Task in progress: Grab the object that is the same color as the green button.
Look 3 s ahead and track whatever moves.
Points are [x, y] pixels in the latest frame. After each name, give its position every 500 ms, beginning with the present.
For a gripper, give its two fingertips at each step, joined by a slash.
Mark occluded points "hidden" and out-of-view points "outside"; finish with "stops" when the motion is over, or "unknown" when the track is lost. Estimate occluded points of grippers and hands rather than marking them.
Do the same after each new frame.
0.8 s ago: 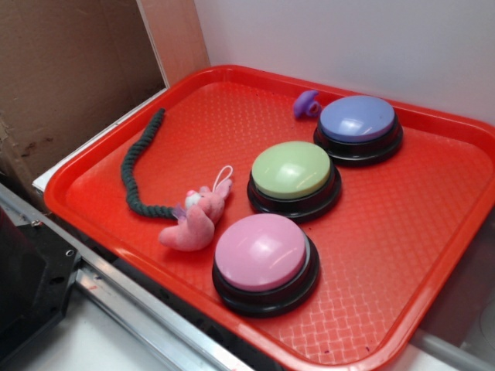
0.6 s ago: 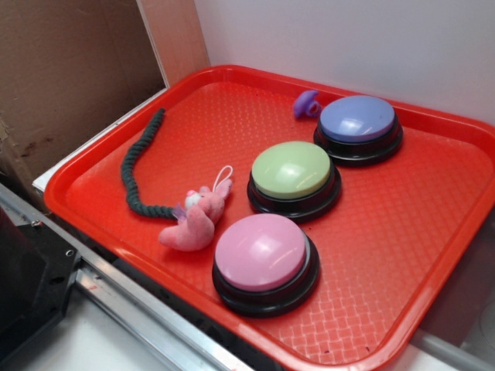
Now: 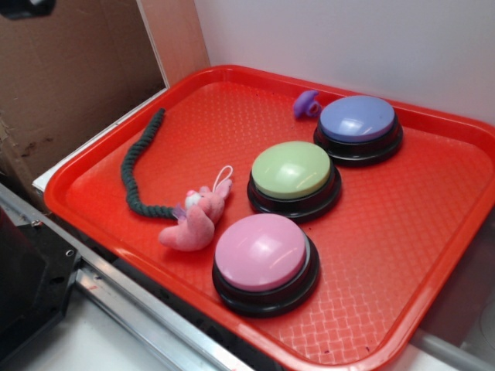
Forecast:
dark green rope: [130, 167] [130, 167] [130, 167] [130, 167] [131, 167] [130, 158] [122, 120]
robot's right gripper: outside/[37, 6] [27, 97]/[91, 77] [82, 142]/[139, 125] [113, 181]/[167, 165] [120, 185]/[153, 172] [127, 183]/[143, 177] [122, 110]/[137, 108]

